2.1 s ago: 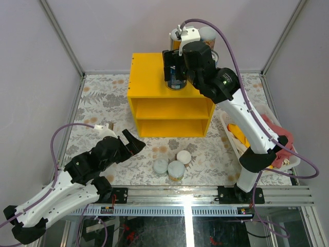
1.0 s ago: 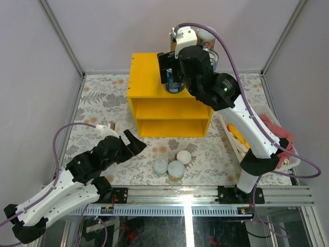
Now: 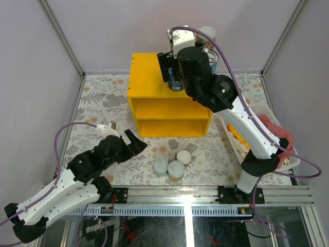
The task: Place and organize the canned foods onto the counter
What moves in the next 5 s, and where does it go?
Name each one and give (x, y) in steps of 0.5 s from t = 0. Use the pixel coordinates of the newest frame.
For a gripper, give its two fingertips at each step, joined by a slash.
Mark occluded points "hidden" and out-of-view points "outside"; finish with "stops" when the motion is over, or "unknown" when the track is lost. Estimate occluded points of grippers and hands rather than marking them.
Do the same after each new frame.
robot's left gripper: (133, 152)/(147, 145) (133, 152)/(147, 145) (141, 153)/(156, 150) (144, 156)/(159, 157) (150, 161)/(165, 168) (150, 163)/(165, 170) (154, 164)/(169, 172) (155, 167)/(170, 174) (155, 163)/(170, 169) (154, 166)/(166, 169) (153, 167)/(166, 171)
robot's right gripper: (166, 65)/(189, 57) (166, 62)/(190, 53) (168, 58)/(195, 48) (171, 81)/(197, 70) (175, 82)/(202, 71) (177, 81)/(204, 71) (182, 79)/(210, 69) (185, 79)/(214, 69) (190, 80)/(218, 70) (189, 82)/(217, 71) (188, 82)/(216, 71)

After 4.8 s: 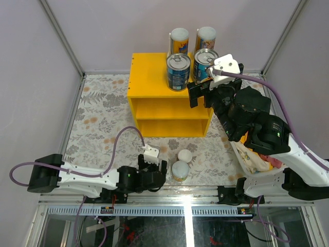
small pale green can with grey lid: (155, 165) (155, 165) (155, 165) (156, 165) (158, 158) (158, 140) (151, 112) hidden hidden hidden hidden
robot's left gripper: (153, 167)/(167, 171) (152, 166)/(166, 169) (153, 166)/(165, 169) (153, 167)/(164, 169) (153, 160)/(166, 162) (155, 142)/(169, 144) (142, 112)/(158, 112) (138, 74)/(154, 72) (136, 62)/(151, 61) (143, 57)/(157, 56) (145, 56)/(159, 55)
robot's right gripper: (189, 82)/(216, 71) (186, 83)/(213, 72) (186, 83)/(213, 72) (187, 84)/(214, 73) (186, 87)/(212, 76) (189, 92)/(215, 81) stops

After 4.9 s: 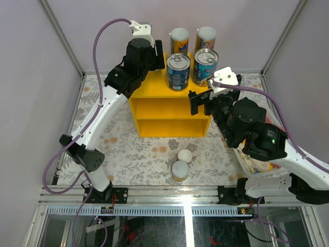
robot's left gripper: (145, 56)/(158, 55) (143, 56)/(161, 55) (137, 54)/(156, 52) (117, 60)/(136, 56) (145, 109)/(162, 110) (165, 145)/(182, 150) (175, 156)/(192, 163) (177, 156)/(194, 162) (177, 154)/(193, 159) (180, 152)/(191, 156) (178, 146)/(190, 149)
robot's right gripper: (190, 90)/(216, 80) (188, 90)/(214, 80) (186, 91)/(212, 81) (185, 98)/(210, 88) (195, 108)/(219, 103) (211, 116)/(234, 116) (209, 117)/(232, 116) (209, 115)/(232, 114) (208, 115)/(232, 113) (206, 115)/(230, 113) (204, 115)/(227, 113)

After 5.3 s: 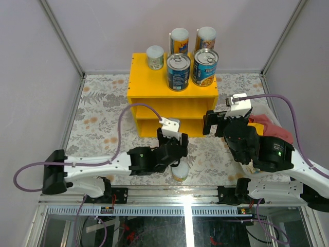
small orange can with white lid: hidden hidden (159, 94) hidden (154, 75) stops
robot's left gripper: (174, 137)/(187, 140) (160, 112)/(175, 112) (137, 75)/(155, 72) (142, 67)/(158, 65) (143, 68)/(158, 67) (144, 69)/(159, 68) (142, 69)/(161, 68) (136, 68)/(156, 65) (129, 86)/(148, 84) (154, 134)/(172, 138) (164, 155)/(181, 161)
robot's right gripper: (204, 115)/(227, 112) (201, 115)/(225, 111) (199, 115)/(222, 111) (197, 115)/(220, 111) (196, 114)/(219, 110) (196, 114)/(219, 110) (196, 114)/(219, 110) (194, 114)/(217, 110) (194, 114)/(217, 110) (209, 109)/(234, 107) (218, 107)/(240, 108)

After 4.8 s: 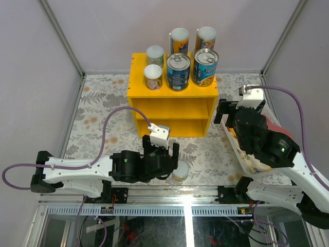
yellow can with translucent lid: (180, 171) (180, 171) (180, 171) (180, 171) (180, 171) hidden hidden (163, 139) (142, 108) (110, 76) (107, 49)
robot's left gripper: (161, 148)/(179, 153) (172, 162)/(189, 169) (172, 168)/(189, 176) (171, 168)/(188, 176) (173, 168)/(189, 176) (173, 166)/(185, 171) (167, 162)/(181, 166) (158, 137)/(175, 139) (133, 105)/(153, 105) (96, 80)/(117, 73) (89, 49)/(111, 40)
robot's right gripper: (217, 106)/(241, 107) (218, 107)/(240, 108) (217, 108)/(238, 109) (215, 109)/(237, 110) (215, 110)/(236, 110) (213, 111)/(234, 111) (213, 112)/(234, 111) (211, 112)/(232, 112) (209, 113)/(229, 112) stops

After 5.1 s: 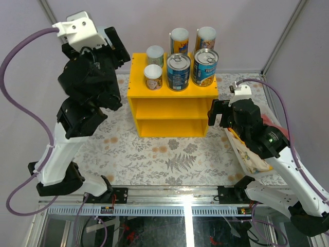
yellow can with translucent lid: (107, 45) (113, 56) (126, 65) (133, 66) stops
robot's left gripper: (90, 45)/(112, 36) (99, 53)/(116, 47) (113, 59)/(128, 55) (118, 58)/(133, 55) (129, 58)/(144, 58) (127, 57)/(143, 58) (128, 56)/(144, 57) (127, 56)/(144, 56) (126, 57)/(144, 57) (126, 57)/(144, 57) (123, 55)/(143, 54)

